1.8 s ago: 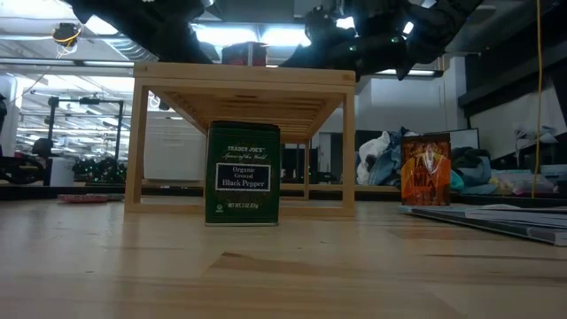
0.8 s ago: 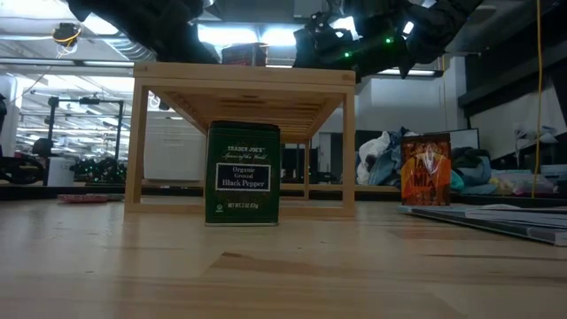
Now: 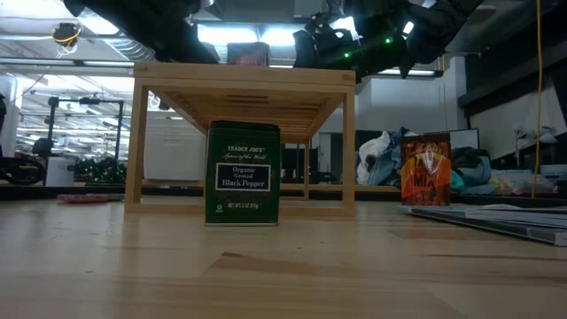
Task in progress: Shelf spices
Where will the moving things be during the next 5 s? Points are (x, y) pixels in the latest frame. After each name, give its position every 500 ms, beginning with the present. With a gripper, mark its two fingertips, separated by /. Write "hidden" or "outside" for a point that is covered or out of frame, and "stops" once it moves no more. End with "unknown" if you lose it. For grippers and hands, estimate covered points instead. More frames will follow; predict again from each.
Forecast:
smoked paprika tin: (247, 66) (248, 66) (248, 65) (257, 62) (262, 61) (272, 59) (265, 50) (257, 40) (216, 17) (154, 6) (122, 20)
robot's left gripper: (220, 78)/(223, 74) (224, 78)/(224, 73) (230, 72)/(229, 66) (237, 75)/(235, 66) (244, 72)/(243, 61) (257, 75)/(256, 64) (263, 79)/(262, 71) (260, 64)/(259, 57) (210, 30)/(206, 17) outside (124, 35)/outside
robot's right gripper: (268, 89)/(269, 91) (267, 89)/(269, 90) (265, 85)/(266, 86) (264, 82)/(265, 84) (264, 83)/(265, 84) (264, 83)/(265, 84) (264, 82)/(265, 84) (267, 89)/(269, 90) (269, 91)/(271, 92) (271, 77)/(273, 79) (269, 70)/(271, 71)

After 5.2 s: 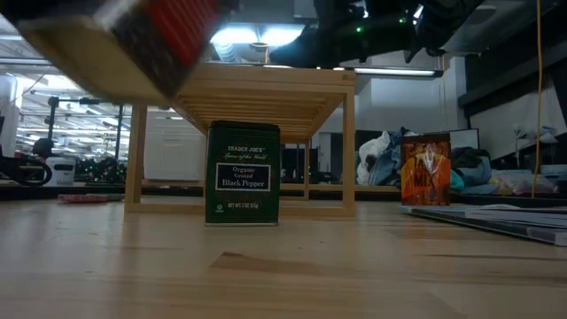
smoked paprika tin: (124, 31) (194, 66) (255, 64) (266, 61) (270, 85) (284, 122) (298, 156) (309, 166) (324, 173) (339, 174) (340, 174)
green black pepper tin: (243, 174) (243, 174) (243, 174) (243, 174) (243, 174) (245, 174) (253, 174) (257, 175) (259, 175) stops
robot's left gripper: (138, 61)/(96, 6) (190, 139)/(173, 111) (241, 102)/(235, 68) (236, 87)/(223, 42) (257, 122)/(236, 83) (261, 144)/(247, 129) (276, 184)/(268, 182) (280, 181)/(280, 164) (293, 159)/(307, 134) (292, 154)/(306, 122) (269, 119)/(289, 50)
robot's right gripper: (268, 55)/(269, 57) (266, 42)/(266, 45) (266, 42)/(266, 45) (266, 47)/(266, 49) (267, 49)/(267, 51) stops

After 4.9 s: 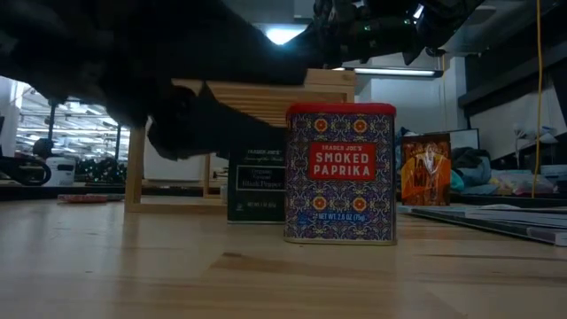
robot's left gripper: (277, 134)/(295, 76) (231, 42)/outside (214, 8)/outside outside outside (145, 17)/(177, 36) (168, 73)/(193, 86) (176, 100)/(198, 100) (179, 104)/(199, 103) (184, 104)/(203, 100) (182, 113)/(200, 108)
robot's right gripper: (267, 53)/(267, 55) (268, 55)/(268, 57) (268, 56)/(268, 58) (267, 52)/(267, 54) (264, 36)/(265, 38) (273, 51)/(274, 53) (259, 81)/(260, 83) (243, 90)/(245, 91) (248, 98)/(250, 99) (248, 107)/(250, 108) (240, 117)/(241, 118)

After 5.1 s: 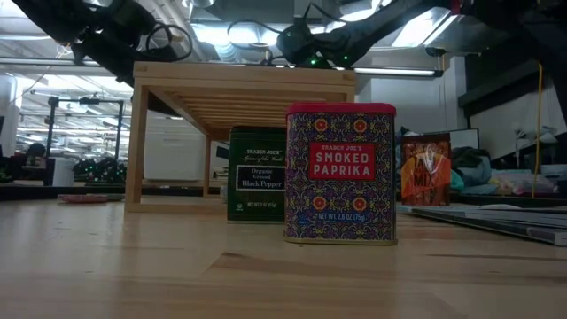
wooden slatted shelf: (242, 139) (242, 139) (242, 139) (242, 139) (242, 139) (242, 139) (242, 139) (242, 139) (243, 139) (250, 139) (266, 139)
robot's left gripper: (181, 114)/(199, 109) (182, 111)/(200, 107) (184, 107)/(202, 103) (186, 102)/(204, 97) (186, 102)/(204, 97) (186, 102)/(205, 96) (191, 101)/(209, 94) (184, 109)/(201, 105) (171, 118)/(190, 117) (181, 128)/(199, 125) (185, 125)/(203, 122)
robot's right gripper: (241, 119)/(243, 120) (238, 115)/(240, 117) (229, 108)/(230, 110) (237, 110)/(239, 112) (243, 111)/(245, 113) (233, 105)/(235, 107) (228, 104)/(229, 106) (239, 116)/(241, 117) (241, 118)/(243, 119) stops

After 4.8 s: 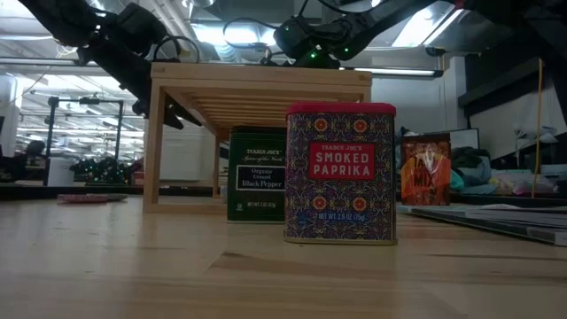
wooden slatted shelf: (259, 139) (277, 138) (286, 138) (291, 138) stops
robot's left gripper: (185, 125)/(203, 122) (189, 126)/(206, 122) (199, 129)/(214, 126) (183, 115)/(203, 119) (180, 115)/(202, 118) (180, 116)/(203, 115) (175, 122)/(200, 121) (174, 121)/(201, 114) (185, 129)/(208, 112) (206, 137)/(224, 111) (213, 127)/(226, 99)
robot's right gripper: (243, 120)/(245, 121) (241, 117)/(243, 118) (233, 110)/(235, 111) stops

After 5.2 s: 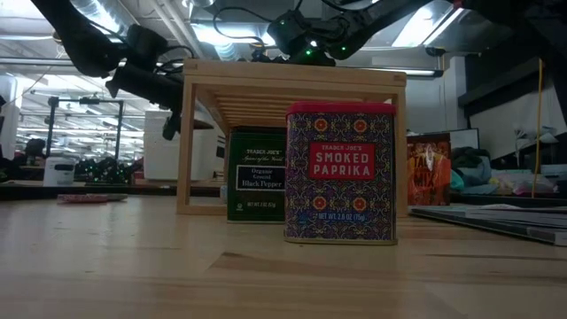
robot's left gripper: (214, 125)/(226, 101) (217, 120)/(223, 106) (221, 115)/(223, 110) (221, 115)/(223, 110) (221, 114)/(223, 111) (221, 114)/(223, 111) (223, 113)/(225, 109) (224, 112)/(227, 105) (225, 110)/(227, 99) (222, 117)/(226, 98) (222, 111)/(225, 90)
robot's right gripper: (234, 113)/(235, 114) (234, 113)/(235, 114) (233, 113)/(235, 114) (236, 105)/(238, 106) (257, 106)/(259, 107) (253, 121)/(255, 122) (243, 122)/(245, 123) stops

